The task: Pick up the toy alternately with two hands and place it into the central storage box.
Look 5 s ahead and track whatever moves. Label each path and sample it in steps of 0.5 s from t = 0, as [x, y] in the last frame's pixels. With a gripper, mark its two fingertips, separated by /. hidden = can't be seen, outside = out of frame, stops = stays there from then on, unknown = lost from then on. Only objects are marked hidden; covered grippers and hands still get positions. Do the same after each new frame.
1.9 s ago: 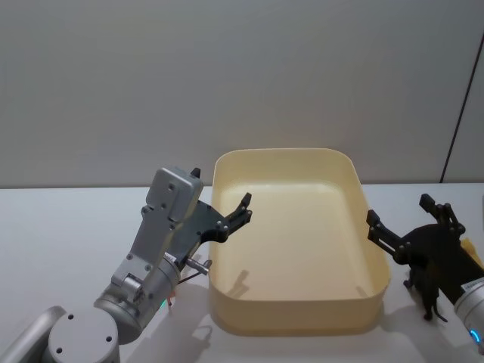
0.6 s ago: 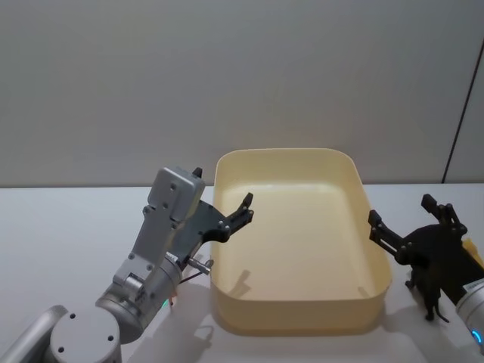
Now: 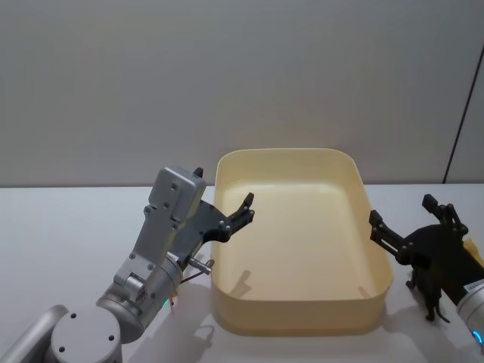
tan toy calf: [474, 271] [474, 271] [474, 271] [474, 271] [474, 271] [474, 271] [467, 269] [467, 256] [470, 240] [462, 200] [434, 177]
robot's right gripper: [371, 212]/[422, 196] [374, 212]/[424, 195] [420, 229]/[473, 214] [455, 255]/outside [469, 269]/outside [450, 271]/outside [440, 270]/[471, 262] [444, 269]/[460, 264] [457, 243]/[474, 238] [463, 191]/[481, 186] [422, 179]/[437, 172]

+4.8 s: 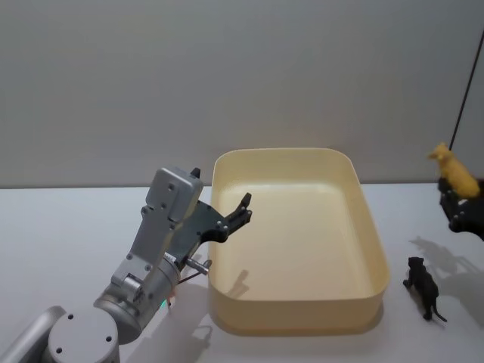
tan toy calf: [457, 175] [400, 180] [344, 191] [306, 224] [304, 219] stops
robot's right gripper: [443, 179]/[460, 173] [389, 183]/[403, 175] [327, 185]/[339, 176] [288, 186]/[313, 165] [314, 177]/[347, 152] [363, 186]/[399, 162] [411, 232]/[449, 207] [439, 268]/[477, 242] [433, 292]/[470, 266] [412, 291]/[448, 268] [397, 288]/[427, 268]

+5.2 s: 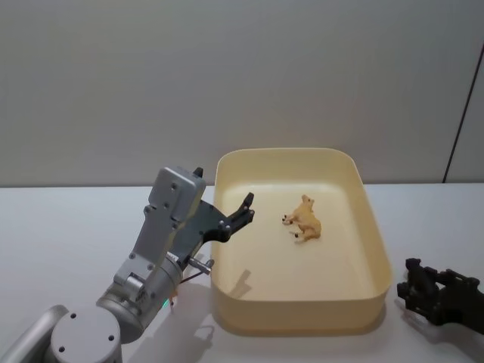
black toy panther: [422, 287] [417, 283] [431, 259] [402, 228] [373, 197] [315, 270] [302, 292] stops
robot's left gripper: [194, 172]/[243, 196] [194, 172]/[243, 196] [194, 172]/[243, 196] [194, 172]/[243, 196] [194, 172]/[243, 196] [194, 172]/[243, 196] [194, 172]/[243, 196] [193, 173]/[241, 197] [177, 191]/[225, 211] [147, 229]/[196, 243] [119, 263]/[168, 272]
robot's right gripper: [397, 286]/[421, 270] [403, 281]/[415, 273] [419, 257]/[432, 249] [412, 208]/[426, 199] [366, 191]/[377, 181] [319, 195]/[336, 175] [320, 197]/[348, 166] [355, 194]/[387, 166] [368, 193]/[401, 165] [371, 193]/[405, 165] [372, 193]/[406, 165]

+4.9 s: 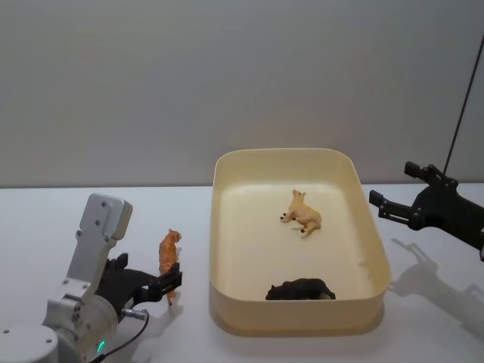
orange toy tiger: [169, 262] [169, 261] [169, 260] [169, 259] [170, 259] [171, 257] [171, 257] [166, 240] [161, 191] [181, 152] [212, 138]
robot's left gripper: [122, 259]/[171, 268] [120, 264]/[168, 270] [129, 254]/[176, 260] [135, 261]/[180, 268] [143, 252]/[185, 258] [157, 246]/[178, 249] [162, 245]/[173, 247] [157, 230]/[169, 231] [146, 178]/[158, 179] [168, 133]/[180, 135] [203, 121]/[214, 124]

